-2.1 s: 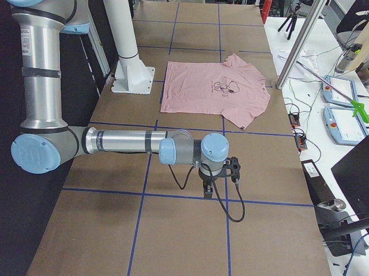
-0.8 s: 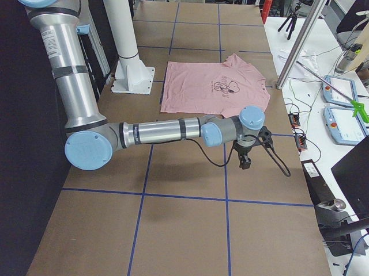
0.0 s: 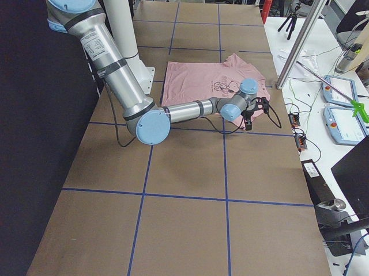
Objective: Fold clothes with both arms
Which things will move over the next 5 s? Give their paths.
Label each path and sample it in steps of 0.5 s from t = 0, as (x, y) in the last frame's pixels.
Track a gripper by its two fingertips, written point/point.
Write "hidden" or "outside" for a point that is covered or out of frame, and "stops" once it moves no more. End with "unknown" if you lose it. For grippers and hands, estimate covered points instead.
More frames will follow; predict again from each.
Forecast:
robot's left gripper: outside/(226, 0) outside/(226, 1) outside/(226, 1) outside/(226, 1) outside/(226, 1) outside/(226, 1) outside/(225, 2) outside/(224, 2) outside/(225, 2) outside/(225, 2) (229, 9)/(228, 13)
robot's right gripper: (244, 117)/(247, 130) (242, 119)/(245, 131) (242, 121)/(244, 132) (241, 124)/(243, 131) (241, 125)/(242, 130) (243, 124)/(243, 125) (245, 113)/(245, 114) (241, 98)/(241, 98) (240, 92)/(240, 93) (238, 86)/(241, 95) (235, 81)/(236, 92)

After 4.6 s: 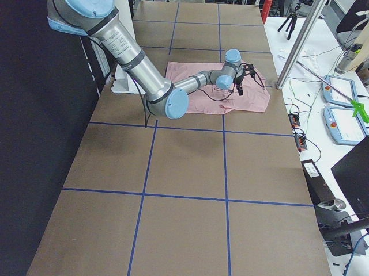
robot's left gripper: outside/(226, 3) (229, 12)/(228, 17) (232, 32)/(232, 37) (233, 46)/(235, 52) (231, 52)/(232, 57) (233, 53)/(234, 57) (234, 55)/(234, 55) (239, 53)/(239, 53) (237, 57)/(237, 57) (234, 73)/(234, 73) (236, 73)/(238, 75)
robot's right gripper: (238, 85)/(241, 95) (234, 81)/(235, 92) (231, 86)/(232, 97) (232, 91)/(233, 103) (232, 91)/(233, 103) (232, 91)/(233, 103) (232, 91)/(233, 103) (232, 92)/(233, 104) stops

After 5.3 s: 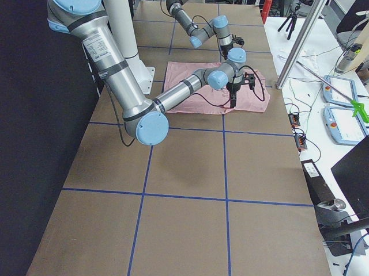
robot's left gripper: (231, 69)/(235, 72) (212, 51)/(215, 54) (203, 44)/(205, 49) (202, 44)/(204, 48) (202, 44)/(203, 49) (202, 44)/(203, 49) (202, 44)/(203, 49) (202, 44)/(203, 49) (202, 45)/(203, 49) (192, 50)/(195, 55) (171, 58)/(175, 64)
robot's right gripper: (231, 95)/(232, 108) (224, 99)/(223, 112) (197, 98)/(195, 110) (176, 99)/(172, 110) (169, 104)/(166, 115) (167, 105)/(164, 115) (166, 106)/(163, 115) (165, 109)/(164, 113) (164, 110)/(164, 110) (167, 104)/(167, 104) (170, 100)/(170, 101)

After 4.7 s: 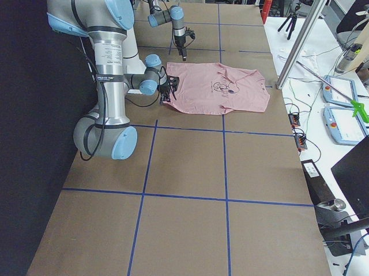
pink T-shirt: (215, 89) (215, 89) (215, 89) (215, 88) (215, 88) (215, 88) (209, 86) (204, 84) (200, 85) (203, 85) (209, 85)
robot's left gripper: (181, 56)/(184, 61) (169, 58)/(173, 64) (168, 59)/(172, 66) (167, 60)/(171, 66) (168, 61)/(171, 66) (169, 64)/(169, 64) (169, 59)/(169, 59) (161, 49)/(161, 49) (156, 43)/(156, 44) (180, 42)/(180, 42) (203, 45)/(203, 45)
robot's right gripper: (169, 101)/(169, 102) (170, 100)/(170, 100) (170, 100)/(170, 100) (170, 99)/(170, 100) (170, 99)/(170, 99) (170, 98)/(170, 98) (169, 95)/(169, 96) (157, 93)/(156, 93) (152, 86)/(152, 86) (185, 82)/(185, 83) (214, 86)/(214, 87)

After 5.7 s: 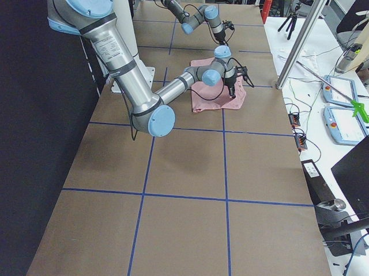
pink T-shirt: (218, 85) (218, 85) (218, 86) (218, 86) (218, 87) (218, 87) (218, 87) (217, 87) (216, 88) (215, 90) (203, 95)
robot's left gripper: (226, 52)/(226, 52) (228, 56)/(228, 56) (229, 57)/(230, 57) (228, 55)/(231, 58) (226, 49)/(231, 53) (224, 49)/(229, 53) (222, 51)/(228, 55) (222, 51)/(227, 55) stops
robot's right gripper: (233, 97)/(233, 97) (239, 100)/(239, 100) (240, 99)/(240, 99) (236, 95)/(237, 101) (220, 96)/(219, 108) (206, 101)/(204, 112) (199, 103)/(198, 113) (198, 105)/(197, 114) (197, 109)/(197, 109) (190, 111)/(190, 111) (158, 113)/(157, 113)

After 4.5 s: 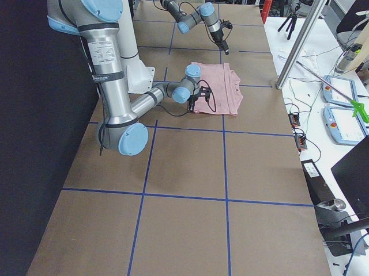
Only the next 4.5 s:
pink T-shirt: (216, 89) (204, 94) (192, 100) (182, 104) (182, 104) (182, 104) (182, 104) (182, 104) (183, 103) (186, 101)
robot's left gripper: (222, 51)/(227, 55) (220, 52)/(225, 56) (217, 53)/(221, 56) (198, 59)/(203, 63) (182, 66)/(188, 71) (182, 68)/(188, 74) (183, 69)/(188, 75) (184, 71)/(186, 74) (186, 71)/(186, 71) (197, 66)/(197, 66)
robot's right gripper: (191, 111)/(191, 111) (160, 113)/(160, 114) (140, 107)/(139, 110) (155, 92)/(153, 104) (173, 88)/(169, 101) (175, 88)/(171, 101) stops

